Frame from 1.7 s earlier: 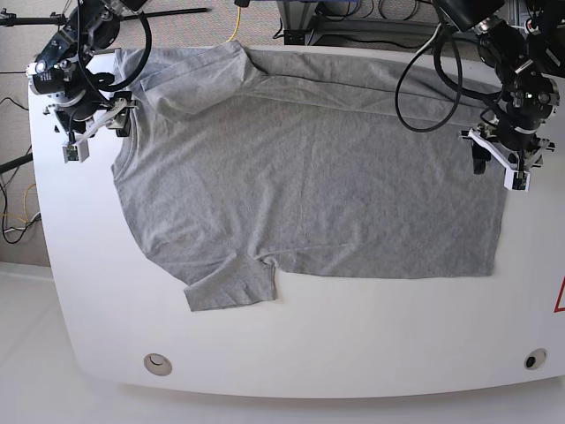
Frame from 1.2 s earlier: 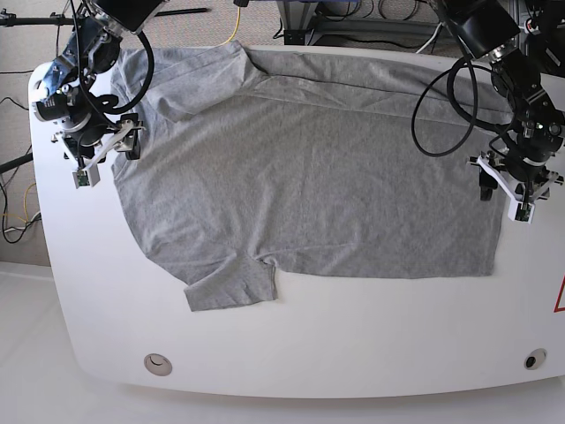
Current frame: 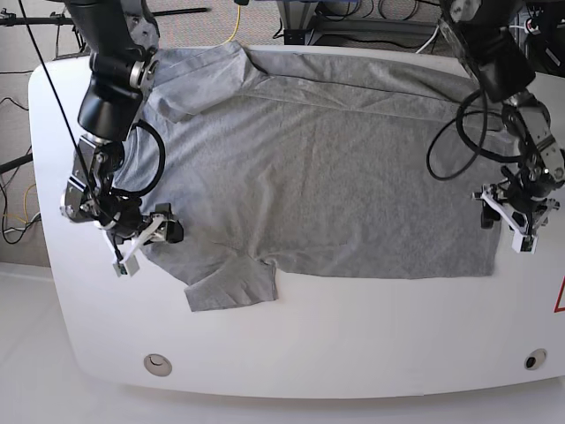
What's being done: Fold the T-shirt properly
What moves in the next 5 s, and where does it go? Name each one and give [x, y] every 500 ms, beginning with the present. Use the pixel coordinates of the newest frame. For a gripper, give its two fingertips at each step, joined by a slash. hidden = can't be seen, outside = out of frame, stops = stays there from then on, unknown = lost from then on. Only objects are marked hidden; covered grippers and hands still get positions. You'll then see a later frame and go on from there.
robot's left gripper: [510, 231]/[487, 228] [514, 249]/[492, 248] [515, 268]/[493, 268] [502, 260]/[481, 261] [504, 251]/[483, 252] [514, 250]/[493, 252] [511, 245]/[489, 245] [514, 247]/[492, 248] [515, 246]/[493, 247] [517, 235]/[495, 236] [517, 241]/[495, 243]
robot's right gripper: [179, 240]/[155, 241] [165, 270]/[142, 269] [165, 271]/[142, 268] [173, 276]/[151, 273] [179, 263]/[156, 262] [182, 258]/[159, 257] [180, 259]/[157, 257] [179, 258]/[159, 257] [180, 258]/[159, 257] [183, 259]/[168, 258] [186, 257]/[185, 257]

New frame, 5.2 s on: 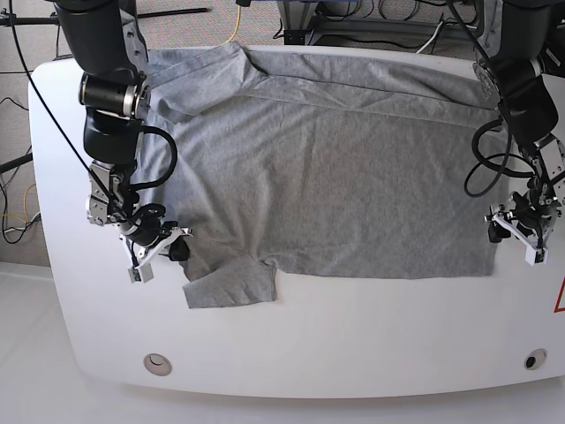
robot's left gripper: [517, 241]/[495, 242] [519, 244]/[497, 246] [505, 248]/[483, 251] [501, 243]/[479, 248] [500, 243]/[478, 247] [496, 242]/[479, 246] [488, 244]/[486, 244] [489, 241]/[488, 242] [493, 240]/[492, 240] [491, 235]/[490, 235] [488, 242]/[487, 242]
robot's right gripper: [184, 256]/[184, 256] [183, 256]/[183, 256] [185, 255]/[184, 255] [186, 254]/[185, 254] [186, 253]/[185, 253] [186, 252]/[185, 252] [187, 252]/[186, 252] [187, 252]/[186, 252] [186, 252]/[186, 252] [171, 249]/[170, 249] [169, 258]/[168, 258]

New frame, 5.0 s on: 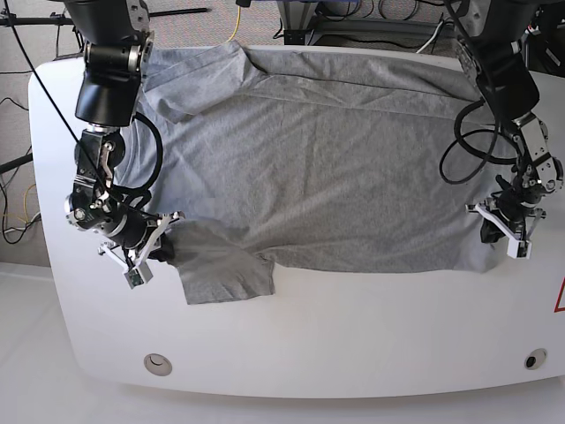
grey T-shirt: [309, 163] [309, 162] [308, 158] [310, 149] [313, 140] [309, 128] [306, 117] [305, 114] stops
robot's left gripper: [488, 242]/[487, 242] [494, 233]/[493, 233] [498, 238]/[497, 238] [501, 236]/[500, 236] [508, 230]/[507, 230] [511, 211]/[510, 210] [514, 176]/[513, 176] [513, 162]/[513, 162] [515, 153]/[512, 152] [520, 150]/[512, 147] [530, 155]/[502, 144]
robot's right gripper: [169, 258]/[168, 258] [167, 254]/[166, 254] [160, 263]/[159, 263] [158, 248]/[157, 248] [144, 229]/[143, 229] [143, 203]/[142, 203] [141, 174]/[140, 175] [141, 171]/[140, 171] [143, 167]/[142, 168] [145, 161]/[139, 164] [151, 155]/[128, 167]

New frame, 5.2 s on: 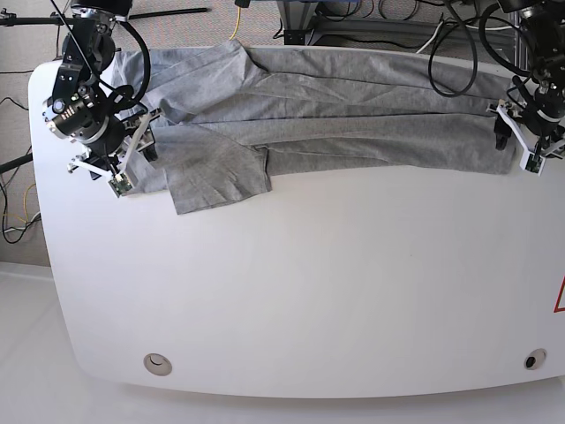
grey T-shirt: [304, 113] [304, 113] [304, 113] [304, 113] [303, 116] [302, 124] [302, 133] [302, 140] [301, 145] stops
robot's left gripper: [529, 163]/[501, 152] [513, 184]/[487, 174] [497, 177]/[488, 174] [480, 154]/[480, 153] [481, 155]/[477, 154] [471, 165]/[471, 165] [468, 176]/[467, 176] [472, 180]/[471, 180] [467, 184]/[466, 184] [457, 184]/[456, 184] [468, 187]/[467, 187]
robot's right gripper: [153, 160]/[130, 172] [169, 197]/[145, 207] [191, 183]/[168, 195] [188, 151]/[188, 151] [189, 153]/[184, 155] [200, 171]/[193, 174] [199, 182]/[198, 183] [199, 189]/[197, 189] [197, 196]/[195, 197] [195, 200]/[193, 201] [206, 213]/[191, 218]

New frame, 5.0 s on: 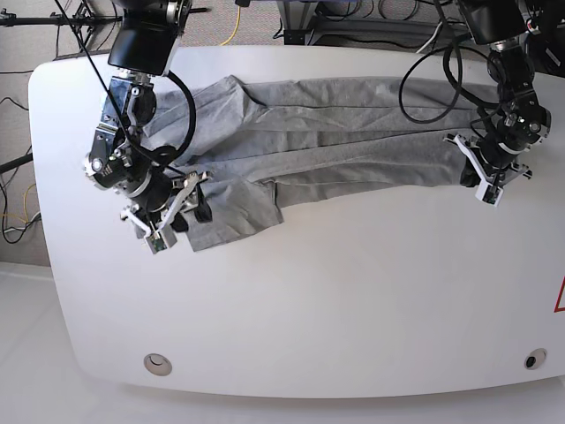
grey T-shirt: [298, 147] [298, 147] [298, 147] [299, 148] [304, 155] [298, 159] stops
robot's left gripper: [467, 187]/[466, 187] [468, 183]/[467, 183] [468, 182]/[467, 181] [468, 178]/[467, 178] [467, 177]/[467, 177] [468, 177]/[467, 177] [467, 175]/[466, 174] [467, 173]/[466, 173] [467, 172]/[467, 172] [469, 174]/[468, 173] [470, 177]/[469, 177]
robot's right gripper: [207, 217]/[189, 223] [206, 216]/[182, 225] [198, 210]/[175, 219] [218, 215]/[196, 222] [218, 226]/[197, 230] [210, 229]/[190, 232] [205, 229]/[199, 230] [190, 232]/[189, 232] [187, 224]/[186, 224] [206, 233]/[190, 239] [218, 242]/[196, 248]

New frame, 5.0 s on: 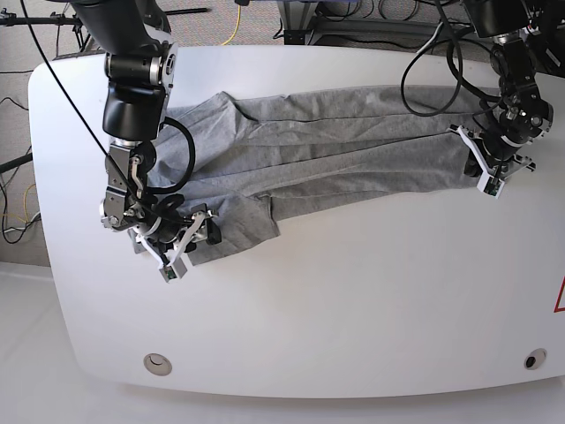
robot's right gripper: [218, 242]/[196, 248] [208, 242]/[188, 246] [198, 247]/[179, 251] [193, 248]/[173, 251] [195, 248]/[175, 251] [198, 244]/[195, 245] [198, 244]/[196, 244] [181, 260]/[179, 260] [171, 249]/[170, 250] [172, 221]/[171, 221] [189, 213]/[188, 213]

